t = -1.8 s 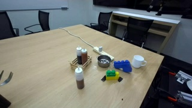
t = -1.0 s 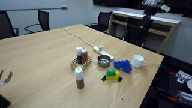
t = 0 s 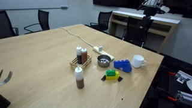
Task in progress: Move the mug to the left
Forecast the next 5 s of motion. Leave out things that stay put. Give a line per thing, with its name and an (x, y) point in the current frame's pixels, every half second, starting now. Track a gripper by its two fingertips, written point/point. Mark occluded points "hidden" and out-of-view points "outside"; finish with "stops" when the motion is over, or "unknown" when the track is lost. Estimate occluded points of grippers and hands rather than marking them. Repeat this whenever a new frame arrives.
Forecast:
black robot gripper: (141, 29)/(143, 25) (141, 29)/(143, 25) (141, 29)/(143, 25) (140, 30)/(143, 26) (140, 36)/(142, 31) (139, 40)/(142, 36) (141, 45)/(143, 40) (143, 52)/(144, 46) (143, 57)/(144, 50) (143, 61)/(144, 55) (140, 64)/(142, 57)

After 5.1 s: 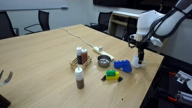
white mug: (139, 61) (139, 61) (139, 61) (136, 59) (133, 56) (131, 53) (124, 55) (117, 58) (110, 65) (108, 82) (109, 92)
black robot gripper: (140, 64)/(141, 57) (140, 65)/(141, 58) (139, 64)/(139, 62) (136, 61)/(137, 58) (134, 57)/(134, 55) (131, 54)/(132, 52) (125, 57)/(125, 55) (120, 60)/(119, 58) (113, 67)/(113, 65) (113, 86)/(111, 83) (115, 93)/(112, 90)

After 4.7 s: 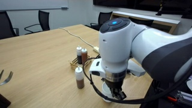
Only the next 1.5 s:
black robot gripper: (115, 96)/(113, 94) (115, 91)/(112, 87) (114, 85)/(111, 79) (114, 80)/(110, 73)

